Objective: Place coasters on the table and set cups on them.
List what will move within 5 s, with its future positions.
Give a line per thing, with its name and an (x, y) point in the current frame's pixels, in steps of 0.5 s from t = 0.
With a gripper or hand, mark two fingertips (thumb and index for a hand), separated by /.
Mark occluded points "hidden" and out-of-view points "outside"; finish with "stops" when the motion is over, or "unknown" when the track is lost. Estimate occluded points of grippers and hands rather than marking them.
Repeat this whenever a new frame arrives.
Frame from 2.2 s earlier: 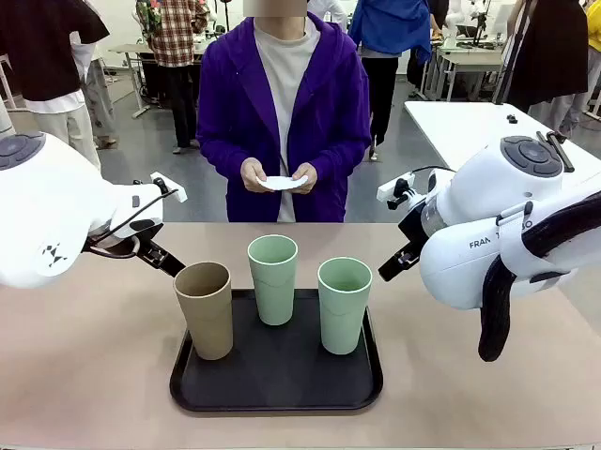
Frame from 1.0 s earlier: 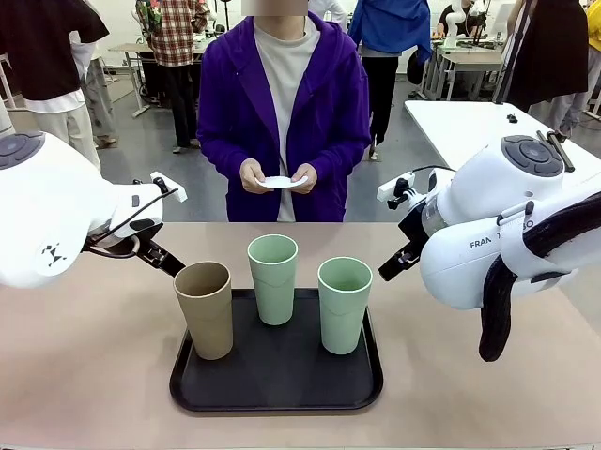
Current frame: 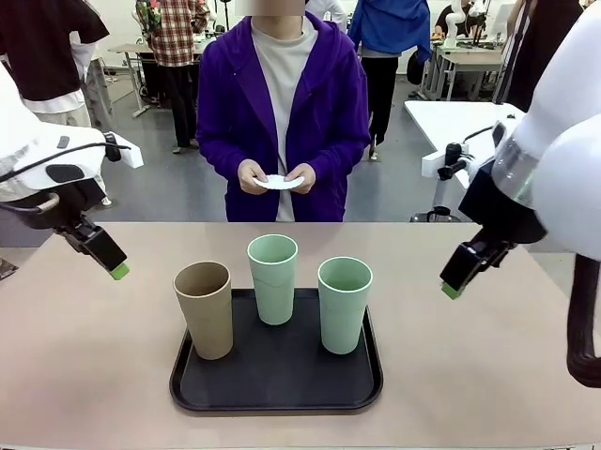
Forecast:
white scalloped coaster: (274, 182) (275, 182) (275, 183) (274, 184) (274, 186) (264, 188) (171, 223) (110, 258) (102, 266) stops
white scalloped coaster: (283, 182) (284, 182) (283, 183) (283, 184) (283, 186) (283, 189) (285, 189) (287, 188) (283, 189) (273, 190) (263, 190)
white scalloped coaster: (279, 183) (280, 182) (279, 183) (279, 184) (280, 186) (279, 189) (281, 189) (283, 188) (279, 189) (269, 191) (258, 190)
hand on the left: (266, 180)/(268, 188) (267, 180)/(269, 188) (266, 181)/(268, 189) (265, 182)/(268, 191) (265, 184)/(268, 193) (255, 187)/(262, 195) (165, 219)/(158, 220) (105, 254)/(88, 248) (153, 235)/(142, 235) (241, 190)/(243, 203) (253, 189)/(255, 198)
hand on the right: (286, 179)/(289, 188) (287, 179)/(289, 188) (287, 180)/(289, 190) (287, 181)/(289, 192) (289, 184)/(290, 194) (291, 187)/(288, 195) (295, 187)/(289, 194) (297, 187)/(292, 194) (291, 188)/(287, 194) (279, 189)/(277, 195) (269, 189)/(267, 196)
robot's left gripper: (125, 273)/(92, 247) (121, 274)/(88, 248) (89, 214)/(78, 225) outside/(16, 240) (12, 201)/(19, 247) stops
robot's right gripper: (486, 262)/(446, 290) (493, 268)/(452, 295) (521, 266)/(496, 245) (559, 265)/(561, 214) (598, 281)/outside stops

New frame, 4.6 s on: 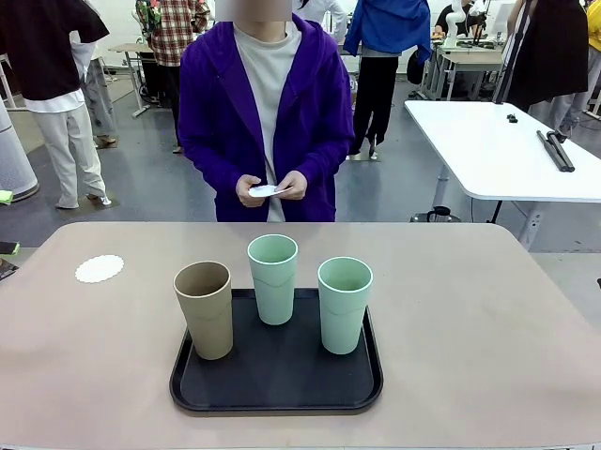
hand on the left: (259, 181)/(263, 197) (252, 191)/(253, 199) (253, 192)/(254, 200) (263, 192)/(264, 200) (269, 192)/(269, 199) stops
hand on the right: (277, 189)/(275, 195) (267, 189)/(265, 196) (269, 190)/(270, 197) (281, 190)/(284, 198) (288, 191)/(289, 198) stops
robot's left gripper: (12, 203)/(19, 249) (15, 210)/(19, 250) (69, 221)/(59, 220) (105, 257)/(98, 233) (106, 257)/(101, 234) (119, 250)/(129, 227) (138, 260)/(159, 241) (142, 285)/(166, 260) (141, 286)/(165, 261) (145, 302)/(169, 274) (163, 317)/(184, 287)

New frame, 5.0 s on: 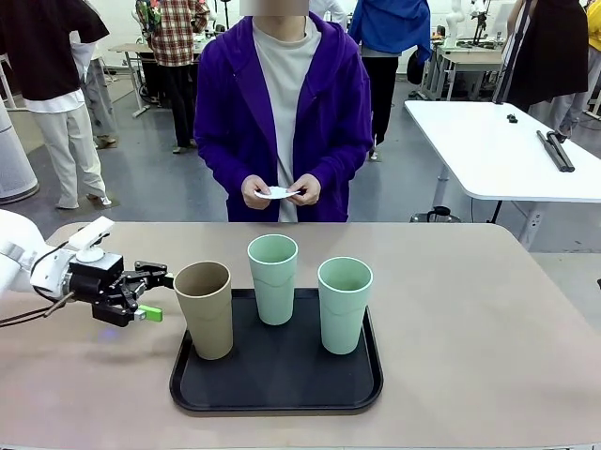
brown cup: (205, 310) (205, 310) (205, 310) (205, 310) (208, 310) (211, 310) (189, 285) (156, 238) (142, 208) (116, 203) (69, 187)
robot's left gripper: (163, 317)/(184, 287) (175, 323)/(199, 294) (184, 327)/(209, 299) (192, 334)/(218, 305) (200, 337)/(228, 308) (208, 339)/(232, 314) (202, 337)/(228, 311) (151, 272)/(181, 240) (145, 248)/(173, 218) (129, 237)/(153, 210) (67, 212)/(79, 193)

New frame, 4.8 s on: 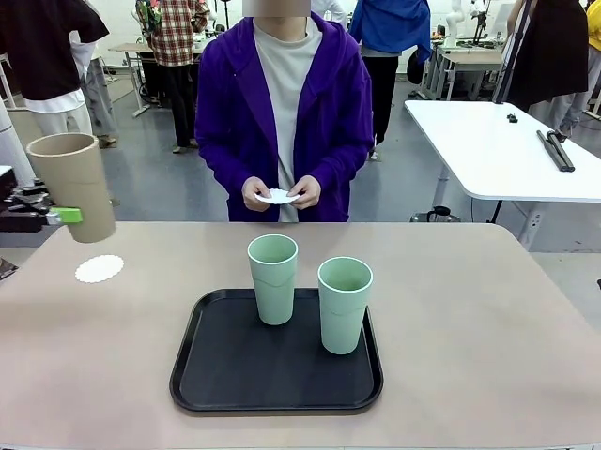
brown cup: (74, 188) (60, 186) (46, 185) (37, 186) (51, 198) (64, 211) (76, 222) (79, 229) (82, 233) stops
robot's left gripper: (86, 217)/(102, 196) (53, 207)/(61, 191) (48, 205)/(55, 190) (48, 205)/(55, 190) (56, 214)/(64, 199) (83, 237)/(90, 223) (84, 242)/(92, 226) (89, 250)/(97, 233) (91, 252)/(97, 237) (92, 252)/(99, 237) (92, 257)/(99, 240)

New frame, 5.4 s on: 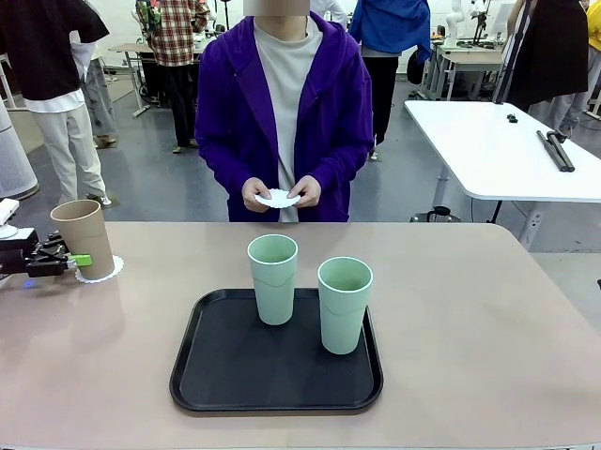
robot's left gripper: (91, 261)/(99, 242) (91, 264)/(100, 244) (86, 269)/(94, 249) (63, 270)/(73, 250) (37, 249)/(35, 235) (15, 236)/(4, 224) (21, 234)/(1, 218) (23, 243)/(2, 224) (26, 242)/(5, 223) (18, 244)/outside outside

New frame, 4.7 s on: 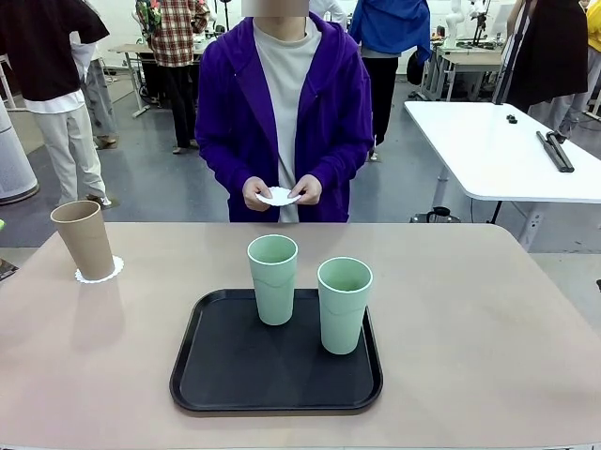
white scalloped coaster: (281, 196) (282, 196) (285, 196) (311, 200) (380, 219) (459, 259) stops
white scalloped coaster: (275, 196) (276, 196) (278, 196) (283, 195) (284, 194) (282, 195) (277, 195) (267, 195) (253, 195) (251, 196) (259, 196)
hand on the left: (270, 197)/(270, 204) (272, 197)/(271, 204) (274, 196)/(273, 204) (277, 195)/(278, 202) (279, 195)/(283, 201) (276, 196)/(278, 203) (272, 196)/(274, 202) (263, 196)/(265, 202) (248, 197)/(254, 202) (247, 198)/(252, 202) (252, 197)/(257, 202)
hand on the right: (289, 196)/(293, 202) (291, 196)/(294, 202) (294, 196)/(296, 202) (322, 198)/(325, 205) (387, 213)/(388, 218) (456, 249)/(440, 245) (396, 229)/(383, 232) (275, 193)/(270, 202) (264, 195)/(257, 202) (262, 195)/(255, 202) (269, 195)/(262, 202)
robot's left gripper: (1, 234)/outside outside outside stops
robot's right gripper: (599, 286)/outside (599, 286)/outside (599, 286)/outside (599, 286)/outside (599, 286)/outside (599, 286)/outside (599, 286)/outside (599, 286)/outside (599, 286)/outside (577, 250)/(564, 218) (522, 208)/(511, 217)

